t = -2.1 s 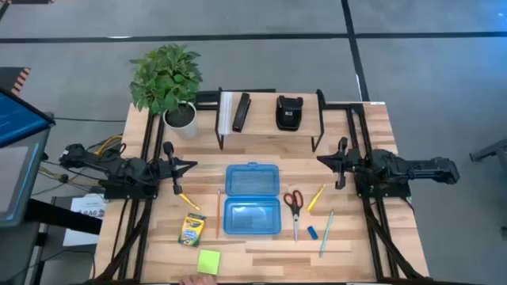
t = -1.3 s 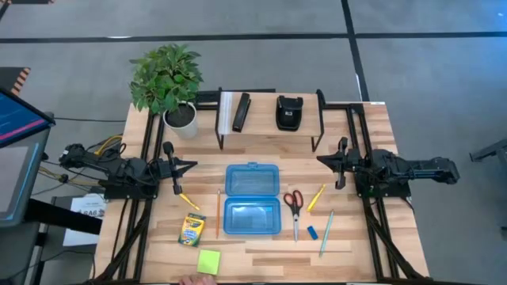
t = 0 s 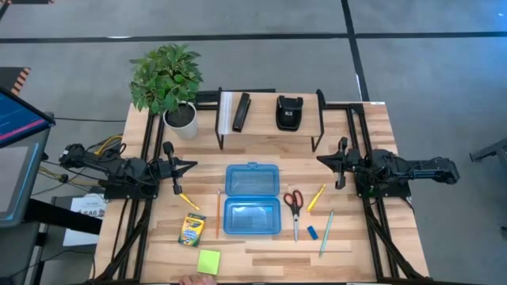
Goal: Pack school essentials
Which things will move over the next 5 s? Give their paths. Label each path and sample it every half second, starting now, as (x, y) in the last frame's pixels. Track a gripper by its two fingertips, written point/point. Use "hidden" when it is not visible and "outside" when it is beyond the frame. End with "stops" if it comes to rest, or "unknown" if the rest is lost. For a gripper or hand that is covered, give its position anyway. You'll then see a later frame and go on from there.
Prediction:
robot's left gripper: (198, 163)/(198, 163) (198, 163)/(198, 163) (198, 163)/(198, 163) (198, 163)/(198, 163) (198, 163)/(198, 163) (198, 163)/(198, 163) (198, 163)/(198, 163) (198, 169)/(198, 169) (198, 172)/(198, 172) (198, 190)/(198, 194) (191, 197)/(189, 205)

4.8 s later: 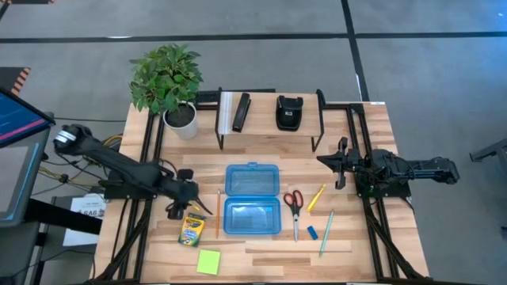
yellow pen: (189, 200) hidden hidden (221, 196) hidden hidden hidden (249, 218) stops
robot's left gripper: (193, 196)/(191, 204) (189, 197)/(187, 206) (191, 199)/(191, 199) (223, 196)/(223, 196) (244, 213)/(244, 213) (250, 213)/(249, 218) (232, 198)/(231, 207) (211, 192)/(214, 200) (212, 198)/(216, 205) (215, 197)/(220, 204) (214, 195)/(217, 199)

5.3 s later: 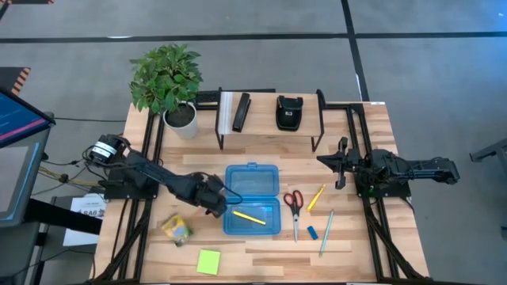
orange pencil: hidden (208, 188) (217, 192) (230, 197) (244, 202) (246, 209) (247, 215) (248, 219) stops
robot's left gripper: (216, 193)/(216, 193) (214, 181)/(214, 181) (236, 199)/(236, 199) (261, 210)/(261, 210) (261, 210)/(261, 210) (261, 208)/(260, 211) (266, 210)/(265, 216) (255, 213)/(254, 219) (233, 214)/(231, 220) (221, 207)/(220, 214) (221, 208)/(220, 215)

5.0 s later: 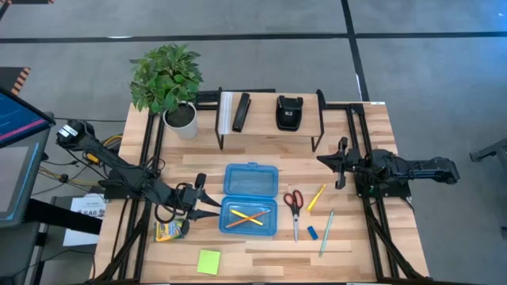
yellow pen: (316, 198) (316, 198) (316, 198) (316, 198) (316, 198) (316, 198) (316, 198) (316, 198) (319, 200) (322, 196) (297, 194)
robot's left gripper: (221, 208)/(220, 215) (221, 208)/(220, 214) (217, 209)/(215, 216) (210, 201)/(208, 208) (199, 191)/(197, 198) stops
robot's right gripper: (317, 158)/(317, 158) (328, 148)/(328, 147) (319, 155)/(319, 149) (304, 164)/(304, 159) (313, 172)/(317, 169) (317, 187)/(322, 185) (314, 199)/(323, 194) (311, 199)/(322, 196) (314, 199)/(323, 196) (319, 194)/(320, 194) (302, 188)/(303, 187)

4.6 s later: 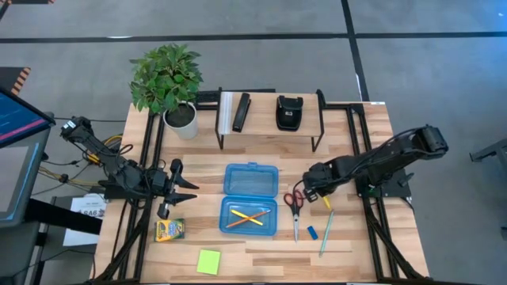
yellow pen: (322, 195) (291, 193) (265, 192) (256, 208) stops
teal pencil: (326, 233) (326, 233) (326, 233) (326, 233) (326, 233) (326, 233) (326, 233) (326, 233) (329, 233) (322, 228) (307, 220)
robot's right gripper: (319, 192)/(319, 192) (292, 188)/(293, 187) (257, 201)/(257, 199) (252, 212)/(253, 209) (258, 214)/(260, 203) (289, 221)/(292, 210) (324, 221)/(332, 216) (324, 229)/(332, 226) (329, 227)/(332, 225) (336, 220)/(336, 220) (303, 207)/(303, 207)

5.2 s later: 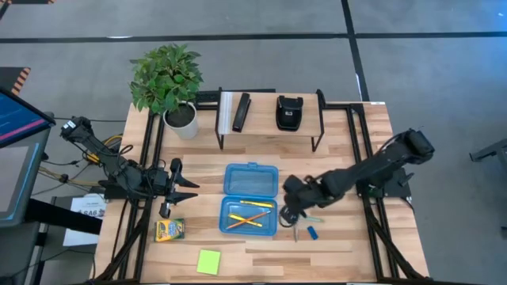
teal pencil: (301, 217) hidden hidden (303, 220) hidden hidden hidden hidden hidden hidden (243, 173)
robot's right gripper: (286, 203)/(286, 203) (293, 221)/(295, 217) (307, 225)/(309, 217) (305, 220)/(306, 216) (307, 215)/(307, 214) (305, 215)/(305, 214) (306, 215)/(306, 214) (312, 208)/(312, 207) (276, 205)/(276, 204) (248, 192)/(248, 191) (238, 175)/(238, 174)

